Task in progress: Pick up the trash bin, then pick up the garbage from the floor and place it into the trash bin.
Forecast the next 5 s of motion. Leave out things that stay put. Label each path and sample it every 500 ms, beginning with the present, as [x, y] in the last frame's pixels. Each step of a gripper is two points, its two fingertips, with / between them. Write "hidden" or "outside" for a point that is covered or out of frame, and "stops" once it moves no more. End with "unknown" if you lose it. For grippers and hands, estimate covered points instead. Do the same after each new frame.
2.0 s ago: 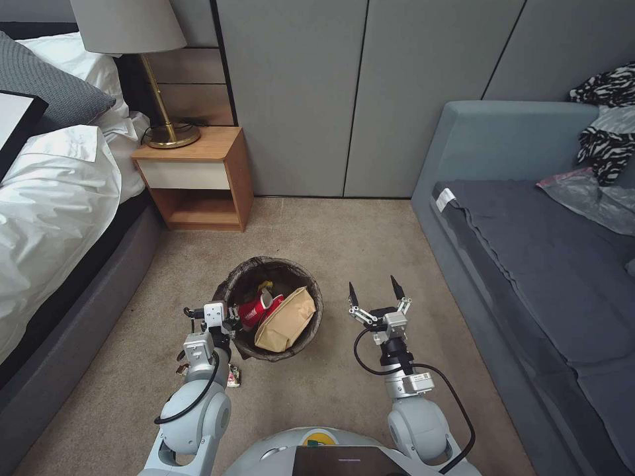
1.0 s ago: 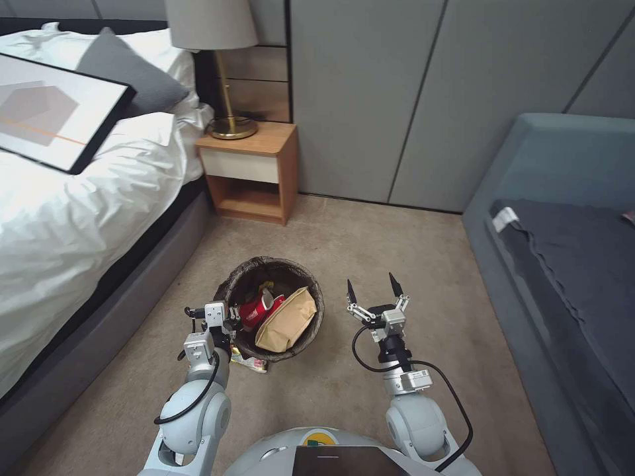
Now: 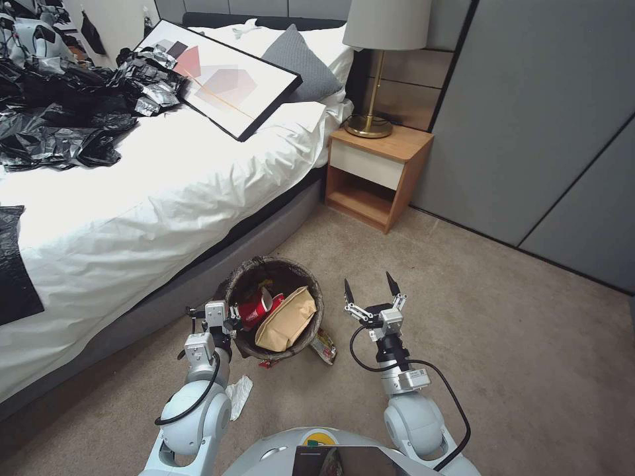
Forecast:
yellow foil snack bag: [317, 343] [318, 343] [319, 343] [319, 343] [319, 343] [319, 343] [319, 343] [319, 343] [321, 338] [325, 328] [324, 323]
robot's left gripper: [235, 293]/[236, 293] [235, 292]/[237, 292] [235, 291]/[237, 291] [234, 289]/[235, 288] [224, 284]/[225, 283] [223, 285]/[224, 285] [224, 287]/[226, 287] stops
robot's right gripper: [384, 274]/[345, 281] [383, 273]/[344, 280] [383, 271]/[344, 278] [381, 274]/[343, 281] [364, 293]/[333, 299] [347, 320]/[321, 330] [338, 326]/[314, 340] [334, 334]/[311, 350] [332, 339]/[314, 352] [328, 344]/[322, 348] [328, 345]/[327, 345]

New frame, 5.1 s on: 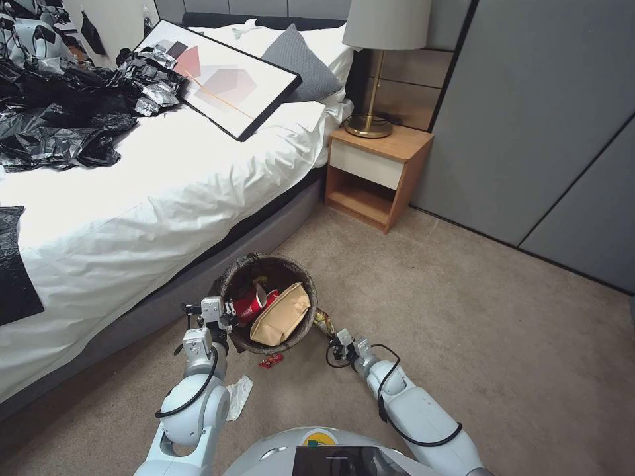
yellow foil snack bag: [323, 322] [337, 285] [341, 217] [294, 221] [273, 253] [268, 265] [267, 278] [270, 301] [271, 312] [271, 316] [272, 318]
robot's right gripper: [328, 344]/[328, 344] [341, 309]/[341, 309] [344, 232]/[344, 232] [292, 254]/[291, 254] [278, 283]/[278, 283] [272, 290]/[272, 290] [270, 297]/[268, 298] [279, 294]/[258, 309] [287, 293]/[256, 316] [292, 289]/[261, 314] [317, 253]/[280, 277]

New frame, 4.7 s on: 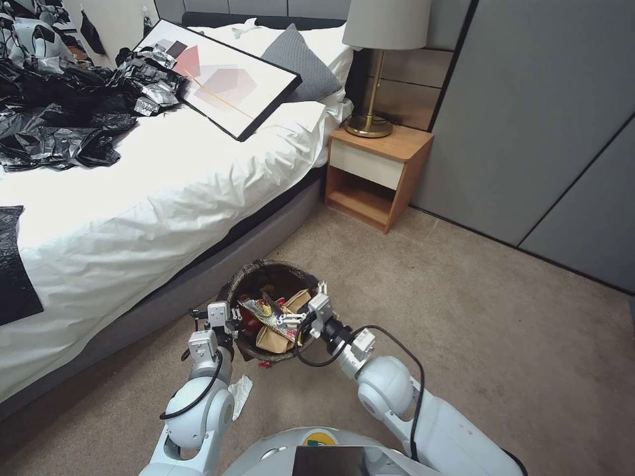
small red candy wrapper: [271, 361] [271, 361] [271, 361] [272, 361] [283, 358] [305, 355] [327, 355] [353, 360] [374, 367] stops
crumpled white tissue: [236, 398] [236, 398] [236, 398] [238, 397] [248, 392] [268, 382] [290, 376] [314, 373] [332, 374] stops
robot's right gripper: [293, 283]/[262, 308] [359, 246]/[318, 260] [395, 261]/[355, 267] [400, 270]/[361, 275] [395, 266]/[357, 270] [396, 264]/[358, 269] [393, 265]/[355, 269] [392, 264]/[354, 269] [392, 263]/[354, 268] [390, 282]/[357, 295] [397, 321]/[371, 339]

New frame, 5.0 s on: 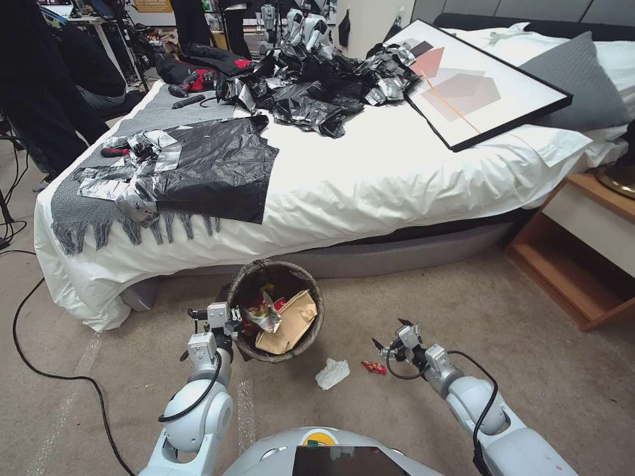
yellow foil snack bag: [262, 314] [252, 327] [252, 327] [252, 327] [252, 327] [252, 327] [251, 327] [251, 327] [251, 329] [254, 331] [256, 332]
small red candy wrapper: [374, 367] [374, 367] [374, 367] [372, 367] [372, 367] [371, 368] [368, 371] [366, 370] [361, 334] [323, 273] [299, 273]
robot's right gripper: [397, 321]/[371, 339] [390, 352]/[370, 374] [385, 358]/[365, 380] [384, 357]/[364, 378] [384, 362]/[363, 383] [376, 366]/[361, 383] [368, 374]/[364, 378] [367, 375]/[367, 375] [364, 352]/[364, 352] [321, 264]/[320, 264] [282, 281]/[281, 282]

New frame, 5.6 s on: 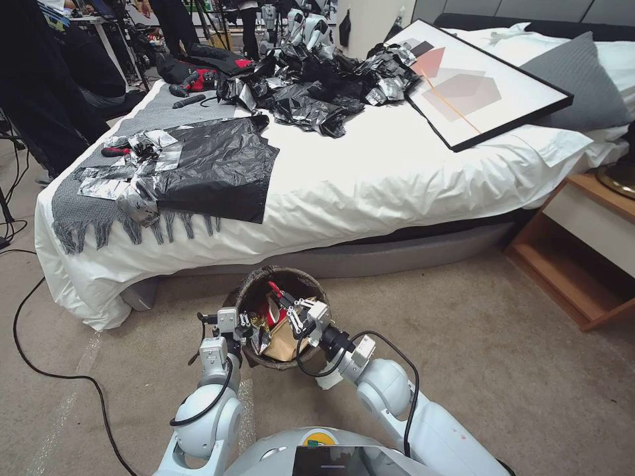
small red candy wrapper: [277, 292] [277, 311] [283, 311] [280, 310] [278, 308] [279, 308] stops
crumpled white tissue: [332, 374] [332, 374] [332, 374] [332, 374] [332, 374] [332, 374] [332, 374] [332, 374] [334, 369] [335, 365] [337, 361]
robot's right gripper: [273, 294]/[273, 294] [279, 288]/[264, 303] [293, 278]/[262, 308] [367, 235]/[325, 252] [393, 275]/[354, 284] [366, 311]/[337, 323] [358, 340]/[332, 353] [351, 362]/[328, 380] [348, 367]/[328, 385] [341, 371]/[334, 378] [337, 375]/[337, 375]

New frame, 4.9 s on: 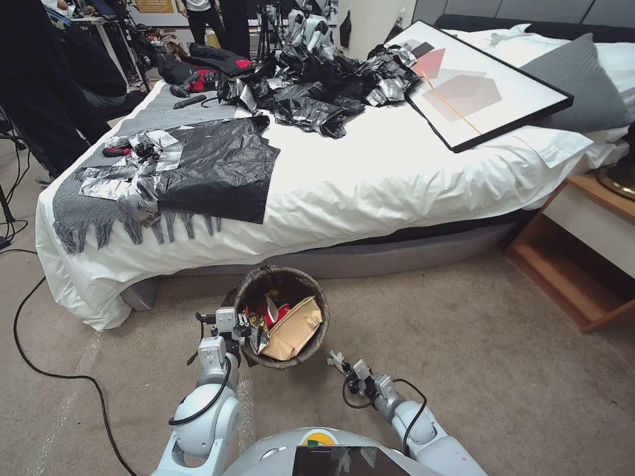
crumpled white tissue: [336, 361] [339, 359] [345, 328] [318, 310] [292, 292] [279, 294] [275, 309] [278, 306] [282, 302] stops
robot's right gripper: [337, 375]/[337, 375] [340, 368]/[340, 368] [349, 328]/[349, 328] [343, 254]/[343, 254] [296, 275]/[296, 275] [284, 293]/[284, 293] [288, 291]/[279, 298] [298, 285]/[269, 308] [301, 282]/[269, 306] [356, 252]/[316, 270] [383, 264]/[344, 274]

